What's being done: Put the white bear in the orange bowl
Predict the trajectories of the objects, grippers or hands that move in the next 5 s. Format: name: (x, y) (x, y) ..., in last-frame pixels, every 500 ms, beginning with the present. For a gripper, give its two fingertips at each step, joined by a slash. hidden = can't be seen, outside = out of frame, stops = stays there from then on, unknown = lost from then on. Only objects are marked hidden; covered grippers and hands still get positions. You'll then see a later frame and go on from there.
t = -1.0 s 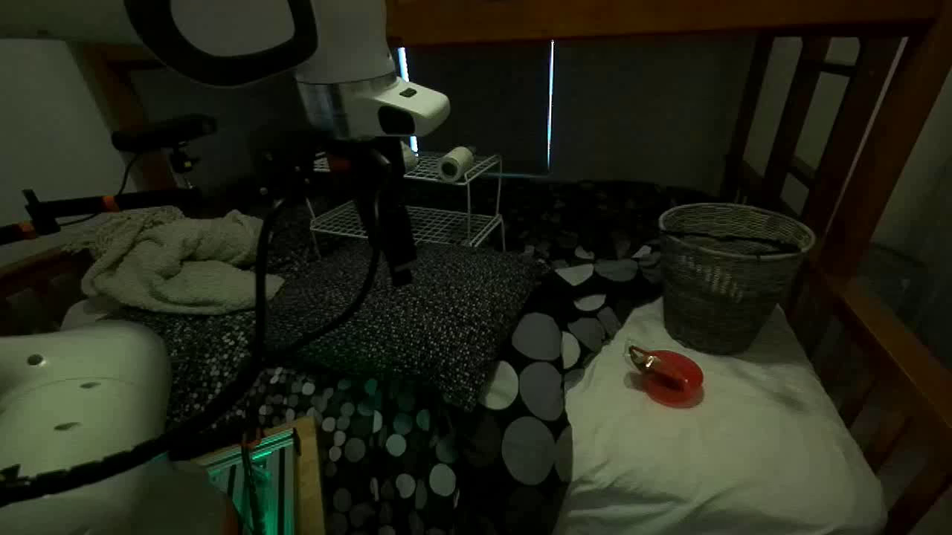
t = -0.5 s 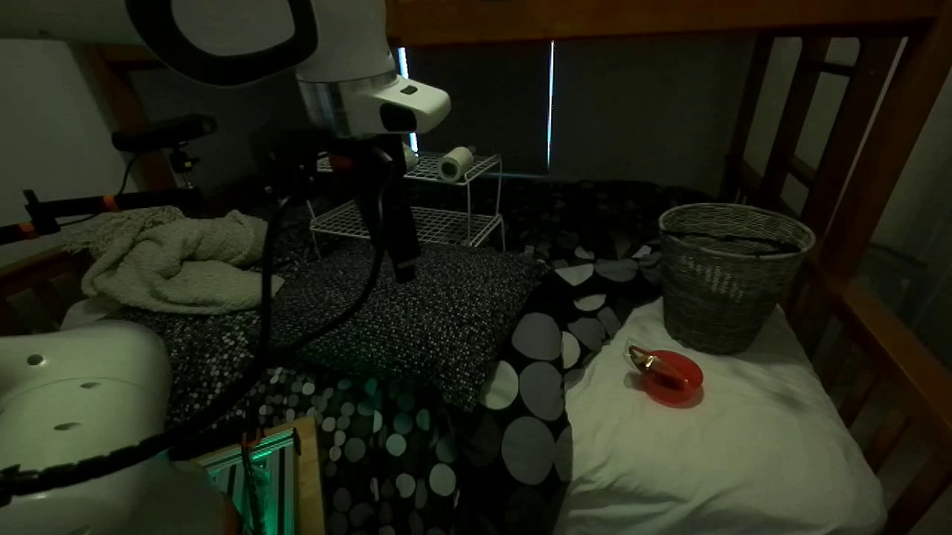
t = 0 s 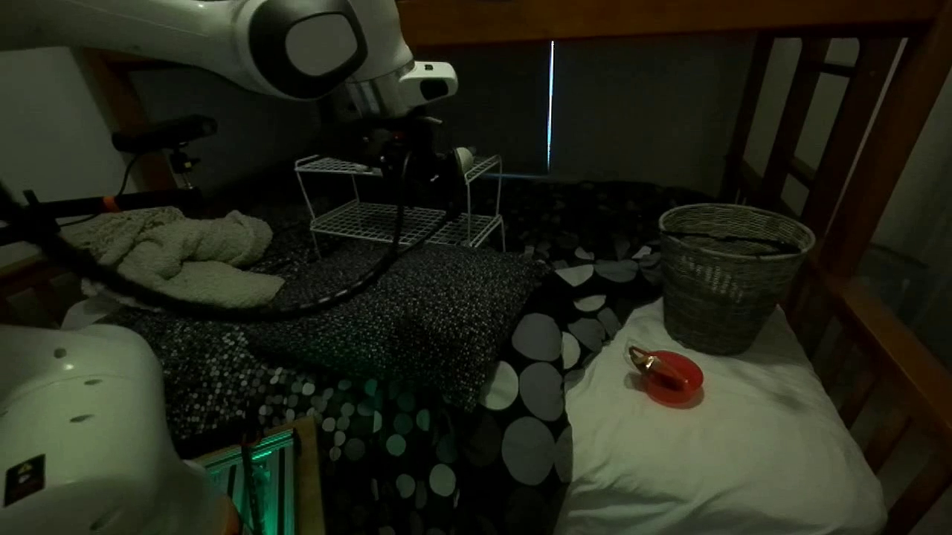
white plush bear: hidden (384, 156) (384, 156) (384, 156) (384, 156) (384, 156) (384, 156) (383, 155) (377, 137) (376, 128) (403, 130)
gripper: (457, 217)/(418, 207) (426, 178)/(388, 181) (426, 172)/(388, 175) (421, 140)/(384, 149) (419, 139)/(387, 150) (412, 140)/(383, 149) (404, 156)/(391, 158) (394, 152)/(388, 153) (389, 121)/(382, 122) (380, 115)/(373, 115) (407, 114)/(400, 114)

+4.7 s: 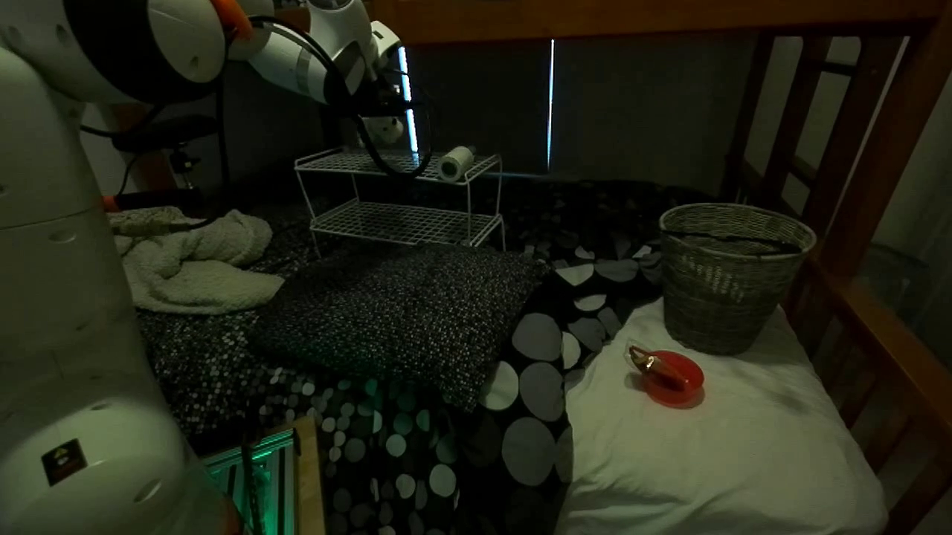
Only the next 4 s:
white plush bear: (376, 128) (416, 131) (457, 133) (527, 149) (628, 236) (664, 298) (667, 328) (673, 349) (683, 358)
gripper: (386, 114)/(379, 114) (410, 113)/(403, 113) (416, 118)/(410, 117) (527, 141)/(521, 139) (642, 233)/(636, 227) (666, 287)/(661, 280) (658, 324)/(654, 317) (687, 354)/(684, 347) (691, 361)/(678, 335)

